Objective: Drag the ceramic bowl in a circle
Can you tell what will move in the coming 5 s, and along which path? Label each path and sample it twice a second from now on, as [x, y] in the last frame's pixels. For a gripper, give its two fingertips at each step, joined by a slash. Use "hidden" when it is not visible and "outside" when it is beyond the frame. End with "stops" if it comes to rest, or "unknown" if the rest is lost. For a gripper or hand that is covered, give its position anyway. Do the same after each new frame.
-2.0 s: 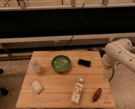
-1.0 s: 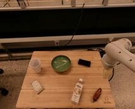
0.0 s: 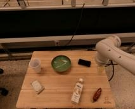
robot's right gripper: [98, 75]/[94, 60] [94, 71]/[88, 57] [92, 69]/[85, 56] [89, 66]/[81, 54] [86, 65]/[77, 54] [83, 65]/[74, 54] [80, 65]/[71, 55] [78, 66]/[68, 57] [77, 66]/[67, 58] [77, 67]/[66, 60] [76, 68]/[66, 61]

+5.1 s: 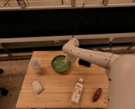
robot's right gripper: [76, 68]/[65, 61] [76, 69]/[65, 62] [75, 69]/[65, 62] [75, 69]/[65, 62] [75, 69]/[64, 62] [74, 70]/[64, 63] [74, 70]/[64, 63] stops

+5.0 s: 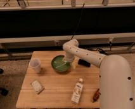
green ceramic bowl: [61, 64] [61, 64] [59, 63] [61, 60] [64, 62] [64, 64] [60, 66] [59, 67] [59, 68] [59, 68] [59, 69]
clear plastic spoon: [62, 65] [62, 65] [60, 64] [62, 62] [65, 64] [64, 66] [61, 67] [59, 68] [59, 69] [60, 69] [59, 70]
robot's right gripper: [73, 69]/[63, 63] [72, 69]/[63, 63] [69, 67]/[65, 65] [68, 66]/[67, 66] [73, 69]/[73, 68] [69, 70]/[68, 70] [68, 72]/[68, 71] [67, 73]/[66, 72] [68, 73]/[67, 72] [66, 74]/[65, 73] [68, 73]/[67, 73]

